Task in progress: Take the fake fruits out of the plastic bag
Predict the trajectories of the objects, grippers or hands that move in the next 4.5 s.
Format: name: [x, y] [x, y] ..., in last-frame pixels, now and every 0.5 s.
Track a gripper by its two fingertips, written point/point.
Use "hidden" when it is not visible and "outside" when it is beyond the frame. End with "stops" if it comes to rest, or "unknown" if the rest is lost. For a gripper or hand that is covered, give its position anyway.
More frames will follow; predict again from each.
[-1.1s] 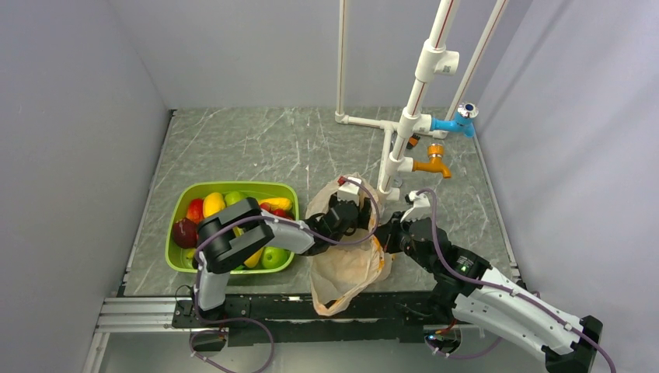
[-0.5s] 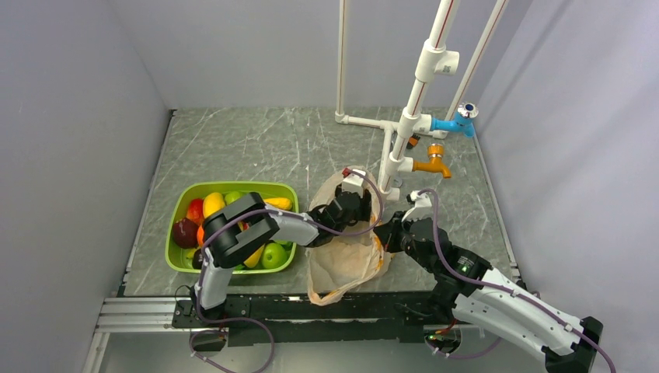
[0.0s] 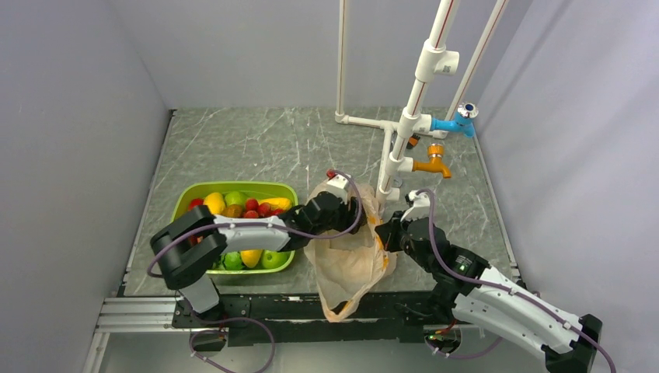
dark green avocado: hidden hidden [280, 218] hidden hidden hidden hidden [232, 235] stops
robot's left gripper: [348, 212]/[364, 218] [336, 244]/[349, 253] [286, 218]/[301, 224] [237, 227]/[258, 225] [219, 234]/[240, 228] [216, 242]/[245, 232] [217, 236]/[248, 224] [205, 212]/[232, 202] [166, 189]/[187, 190] [132, 181]/[152, 189]
robot's right gripper: [377, 227]/[377, 227] [378, 225]/[378, 225] [376, 224]/[376, 224] [375, 223]/[375, 223] [374, 223]/[374, 223] [371, 223]/[371, 223] [372, 211]/[377, 211] [384, 193]/[413, 192] [461, 170]/[495, 173] [497, 167]/[532, 176]

